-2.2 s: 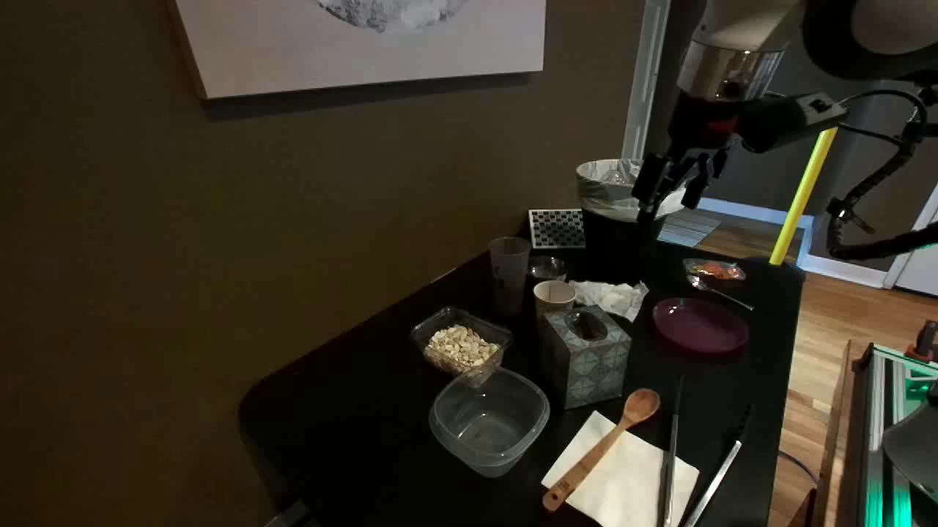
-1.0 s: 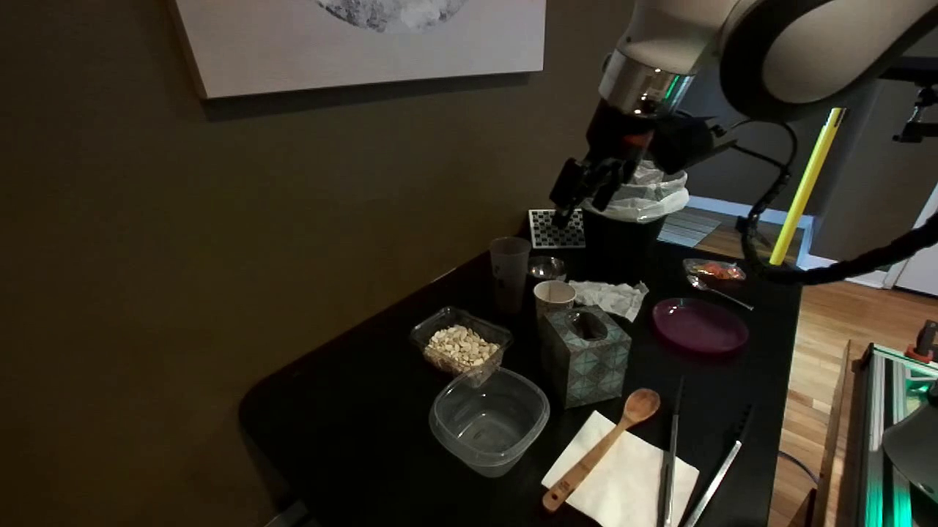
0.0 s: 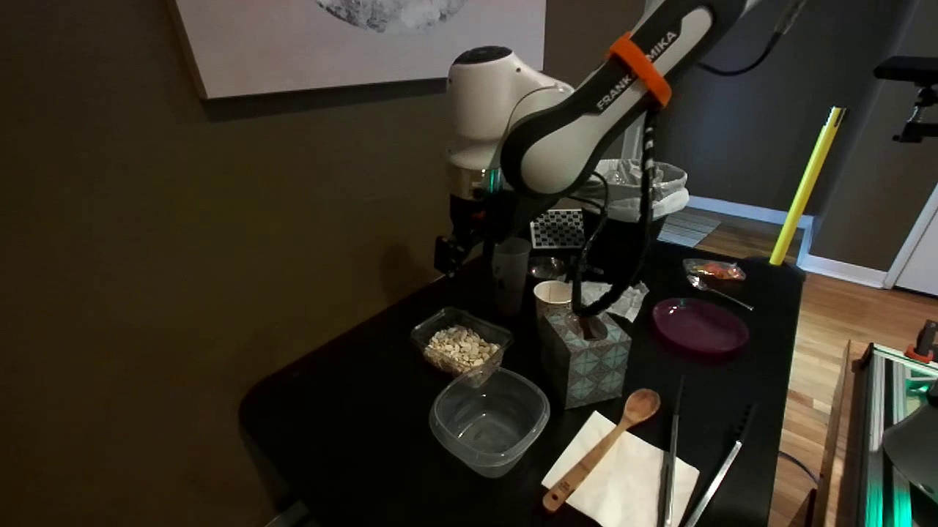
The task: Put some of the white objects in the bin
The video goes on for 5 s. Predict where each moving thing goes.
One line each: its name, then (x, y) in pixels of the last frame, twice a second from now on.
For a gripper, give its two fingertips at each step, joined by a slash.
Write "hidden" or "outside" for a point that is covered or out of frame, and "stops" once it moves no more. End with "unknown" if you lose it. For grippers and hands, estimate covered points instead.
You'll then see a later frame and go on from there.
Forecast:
gripper: (486, 260)/(453, 283) (478, 266)/(445, 290) (488, 283)/(455, 304) (473, 299)/(439, 318) (459, 316)/(429, 333) (454, 322)/(425, 338) (452, 329)/(427, 344) (453, 334)/(429, 349) (449, 339)/(433, 348) (442, 343)/(439, 345) (430, 325)/(427, 327)

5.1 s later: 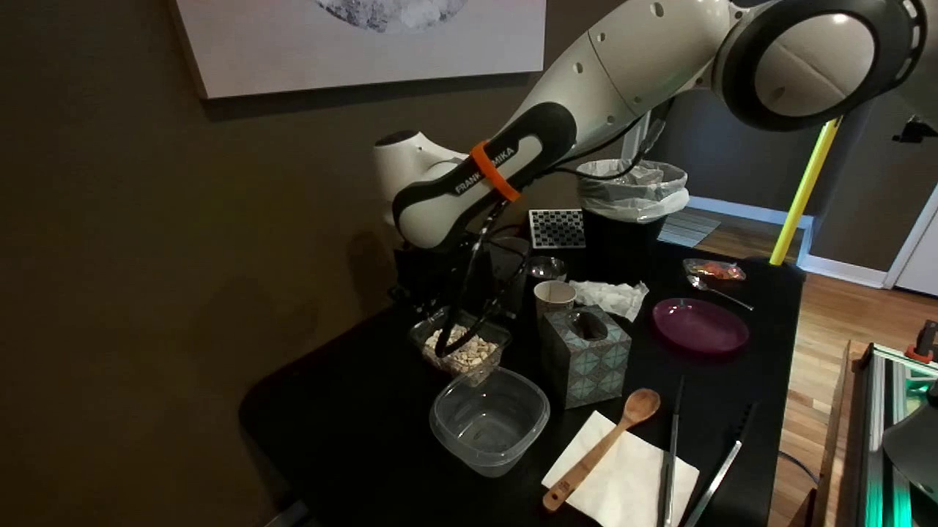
small white food piece: (435, 322) (444, 295) (451, 273) (451, 269) hidden hidden hidden (585, 145) (595, 150) (607, 155) (620, 161)
gripper: (427, 316)/(424, 318) (431, 282)/(428, 283) (448, 270)/(445, 272) (446, 268)/(442, 270) (480, 218)/(477, 219) (534, 161)/(530, 162) (565, 151)/(562, 151) (575, 146)/(571, 146) (618, 128)/(614, 128) (622, 145)/(619, 145) (623, 146)/(618, 145)

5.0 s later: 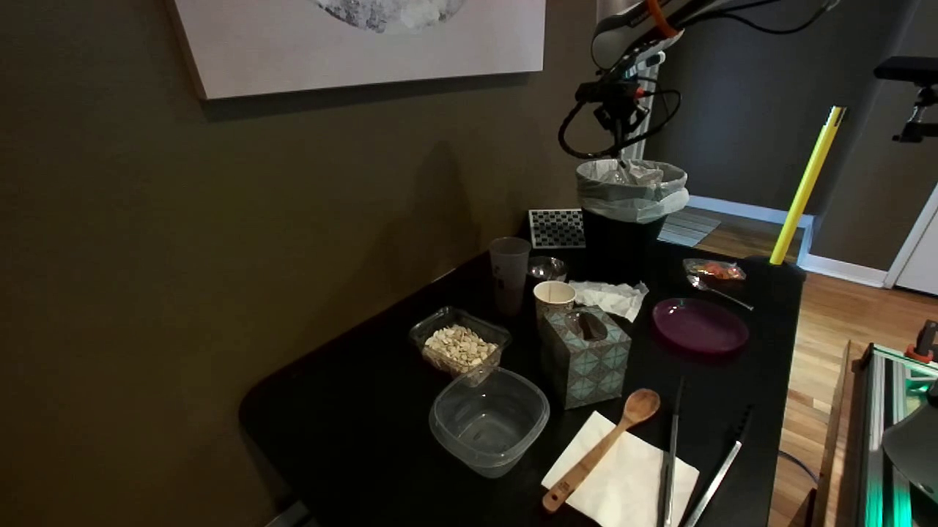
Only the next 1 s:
gripper: (623, 146)/(618, 145) (632, 141)/(608, 138) (640, 115)/(602, 118)

